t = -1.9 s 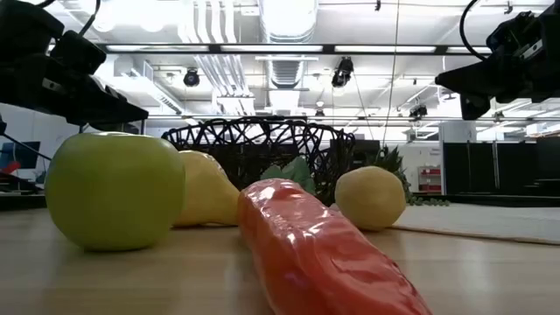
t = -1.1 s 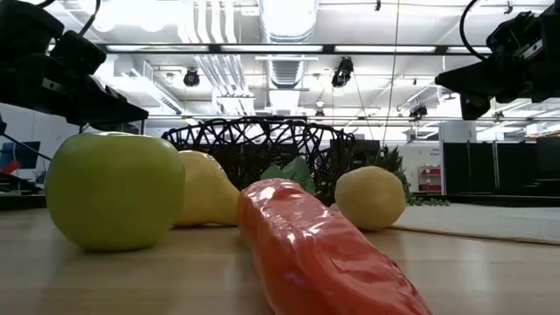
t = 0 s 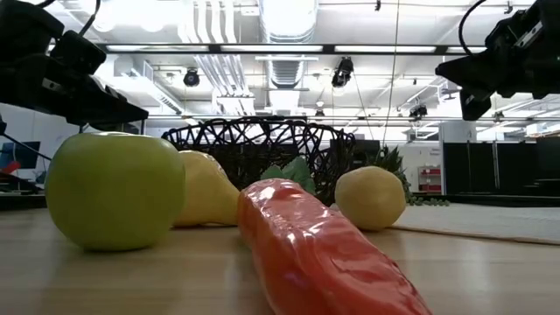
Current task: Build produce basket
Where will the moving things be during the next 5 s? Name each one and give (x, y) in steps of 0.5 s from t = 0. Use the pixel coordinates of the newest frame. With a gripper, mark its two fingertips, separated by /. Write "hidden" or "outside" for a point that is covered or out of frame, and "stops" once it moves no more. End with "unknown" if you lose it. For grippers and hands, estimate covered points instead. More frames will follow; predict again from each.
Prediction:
yellow potato: (370, 199) (370, 199) (370, 199) (363, 198) (345, 197) (321, 148) (298, 99) (275, 51) (264, 94) (253, 136) (242, 179)
robot's right gripper: (438, 75)/(438, 75) (445, 50)/(445, 51) (417, 61)/(411, 71) (422, 117)/(403, 126) (390, 177)/(360, 162) (334, 215)/(320, 181) (346, 122)/(333, 112) (262, 49)/(266, 56) (240, 141)/(247, 141) (236, 152)/(244, 150) (248, 127)/(259, 123)

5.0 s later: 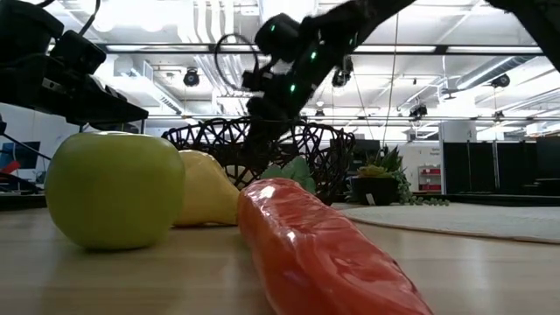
yellow potato: (242, 179) (251, 182) (255, 184) (255, 184) (255, 184) (255, 184) (255, 184) (253, 170) hidden hidden hidden
robot's left gripper: (143, 125)/(142, 124) (143, 125)/(142, 124) (143, 125)/(143, 124) (143, 125)/(143, 124) (143, 125)/(143, 124) (145, 119)/(145, 118) (146, 116)/(146, 115) (145, 130)/(145, 129) (146, 138)/(146, 137) (149, 135)/(148, 135) (159, 106)/(158, 105)
robot's right gripper: (248, 127)/(259, 123) (291, 48)/(295, 52) outside outside outside outside (335, 53)/(329, 51) (301, 155)/(294, 150) (303, 168)/(292, 158) (302, 106)/(296, 99) (345, 32)/(333, 39)

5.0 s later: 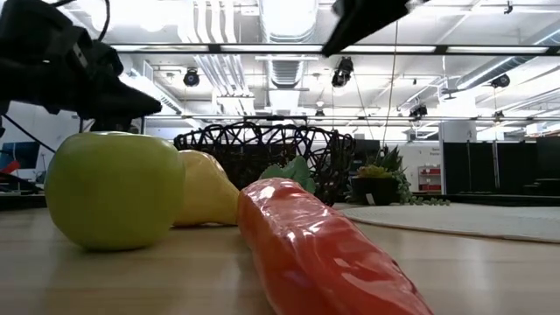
robot's left gripper: (159, 106)/(158, 105) (172, 58)/(172, 57) (136, 91)/(141, 86) (116, 131)/(139, 131) (109, 162)/(138, 170) (115, 185)/(144, 193) (125, 171)/(149, 177) (132, 164)/(155, 171) (138, 160)/(163, 164) (140, 158)/(168, 164) (139, 173)/(168, 180)
robot's right gripper: (345, 32)/(333, 39) outside/(446, 15) (486, 13)/(453, 25) (475, 17)/(446, 27) (476, 20)/(447, 30) stops

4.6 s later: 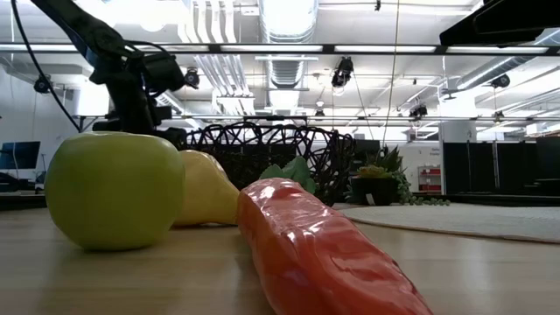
green lime: hidden hidden hidden (197, 96) (213, 128) (230, 160) (238, 173) (242, 175) (245, 177) stops
robot's left gripper: (140, 156)/(169, 162) (139, 176)/(168, 184) (149, 163)/(172, 168) (205, 61)/(221, 41) (234, 136)/(256, 138) (230, 165)/(253, 175) (225, 169)/(250, 174) (231, 136)/(256, 136) (230, 48)/(252, 34) (136, 83)/(160, 58) (64, 127)/(105, 127)
robot's right gripper: (477, 21)/(448, 33) (477, 21)/(448, 33) (480, 19)/(450, 32) outside/(468, 5) outside/(453, 9) outside/(455, 12) (488, 7)/(456, 21) (489, 16)/(457, 29) stops

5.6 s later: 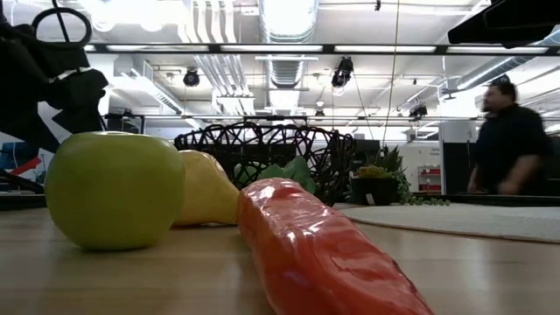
green apple: hidden hidden hidden hidden (207, 47) (231, 91) (259, 150) (247, 156) (235, 163) (226, 168) (226, 168)
robot's left gripper: (62, 145)/(103, 144) (73, 152)/(112, 147) (78, 168)/(108, 165) (96, 141)/(107, 139) (161, 46)/(171, 37) (261, 64)/(272, 59) (254, 137)/(266, 136) (237, 151)/(254, 151) (236, 109)/(257, 102) (167, 2)/outside outside
robot's right gripper: (488, 15)/(457, 30) (488, 16)/(457, 30) (488, 16)/(457, 30) (488, 16)/(457, 30) (486, 17)/(456, 30) (485, 17)/(456, 30) (485, 38)/(456, 47) stops

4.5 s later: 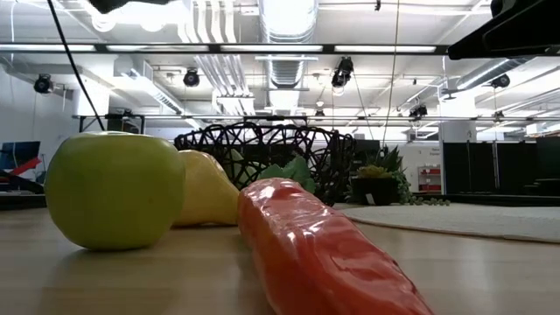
robot's left gripper: (167, 2)/outside outside outside outside outside outside outside outside outside outside outside

